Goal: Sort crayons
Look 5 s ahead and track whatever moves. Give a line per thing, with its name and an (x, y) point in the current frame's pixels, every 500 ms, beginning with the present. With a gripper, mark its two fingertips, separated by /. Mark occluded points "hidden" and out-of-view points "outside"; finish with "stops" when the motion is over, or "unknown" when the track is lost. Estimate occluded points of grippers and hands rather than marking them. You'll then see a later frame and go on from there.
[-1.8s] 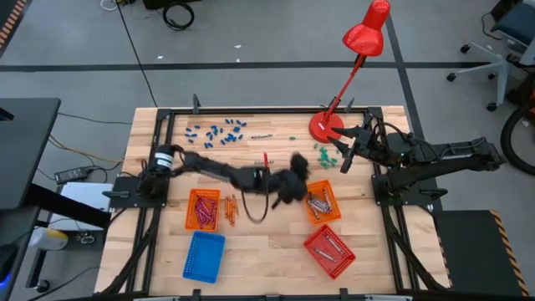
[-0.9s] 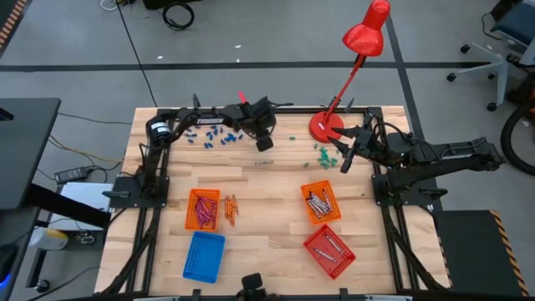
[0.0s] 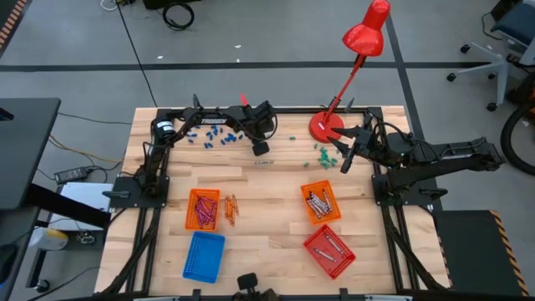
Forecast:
gray wrapped crayon: hidden hidden hidden hidden hidden (316, 194) (320, 204) stops
robot's left gripper: (260, 138)/(261, 139) (259, 136)/(259, 137) (257, 132)/(257, 133) (278, 146)/(278, 147) (303, 168)/(303, 169) (316, 191)/(315, 192) (317, 198)/(315, 201) (312, 183)/(310, 187) (278, 161)/(276, 167) (267, 157)/(267, 162) (263, 160)/(263, 165)

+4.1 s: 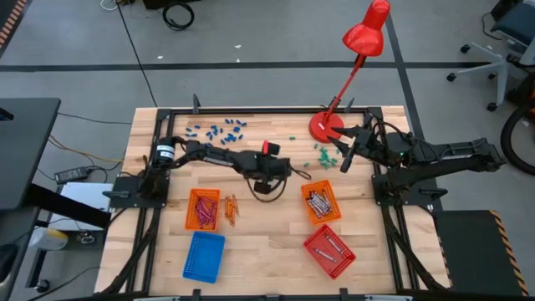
robot's left gripper: (273, 162)/(272, 168) (267, 158)/(267, 163) (262, 161)/(263, 166) (263, 164)/(263, 165) (264, 166)/(264, 169) (265, 167)/(265, 168) (274, 166)/(274, 167) (306, 175)/(306, 176) (321, 190)/(321, 191) (319, 193)/(318, 197) (315, 192)/(313, 197)

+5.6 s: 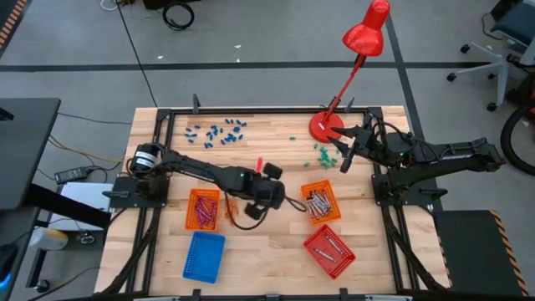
robot's left gripper: (275, 189)/(273, 194) (250, 199)/(246, 203) (244, 204)/(239, 207) (244, 204)/(239, 206) (237, 204)/(233, 206) (240, 204)/(238, 205) (242, 200)/(240, 202) (246, 198)/(244, 199) (249, 197)/(244, 201) (247, 202)/(245, 203) (247, 201)/(246, 202)

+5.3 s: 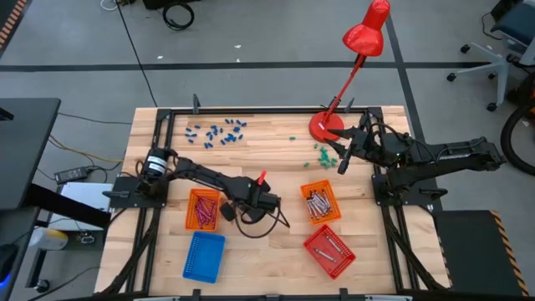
robot's left gripper: (247, 200)/(246, 200) (251, 208)/(250, 209) (239, 231)/(238, 232) (227, 238)/(226, 239) (219, 246)/(219, 248) (212, 249)/(213, 251) (204, 249)/(205, 250) (202, 249)/(208, 252) (218, 231)/(224, 234) (240, 217)/(246, 220) (244, 209)/(245, 215)
robot's right gripper: (324, 138)/(327, 131) (324, 138)/(327, 131) (324, 136)/(327, 129) (321, 139)/(324, 132) (310, 146)/(313, 139) (305, 154)/(306, 146) (305, 161)/(305, 153) (305, 167)/(305, 159) (305, 167)/(305, 159) (315, 164)/(315, 156) (319, 163)/(319, 156)

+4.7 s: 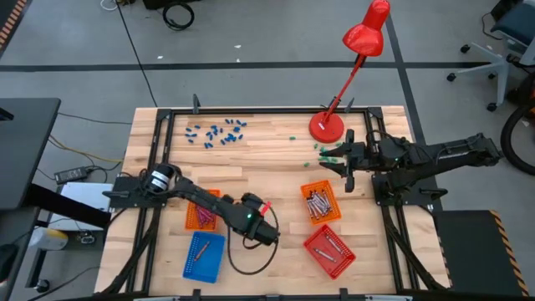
robot's left gripper: (242, 211)/(247, 215) (244, 209)/(242, 215) (241, 206)/(239, 212) (241, 208)/(238, 213) (240, 210)/(238, 213) (239, 212)/(238, 213) (240, 212)/(240, 213) (240, 210)/(240, 211) (246, 232)/(246, 233) (230, 258)/(229, 259) (214, 269)/(214, 270)

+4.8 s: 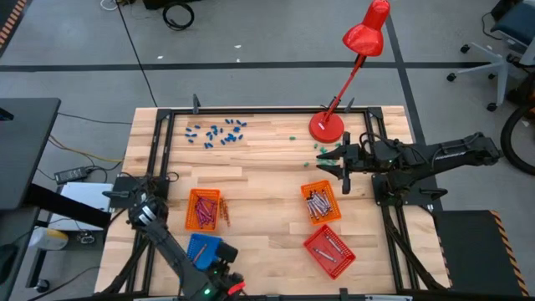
robot's left gripper: (221, 268)/(220, 269) (208, 265)/(207, 266) (204, 259)/(203, 260) (204, 258)/(200, 262) (207, 255)/(205, 259) (242, 253)/(241, 254) (235, 267)/(235, 267) (235, 241)/(236, 242) (235, 216)/(237, 217) (231, 214)/(235, 217) (231, 203)/(236, 206)

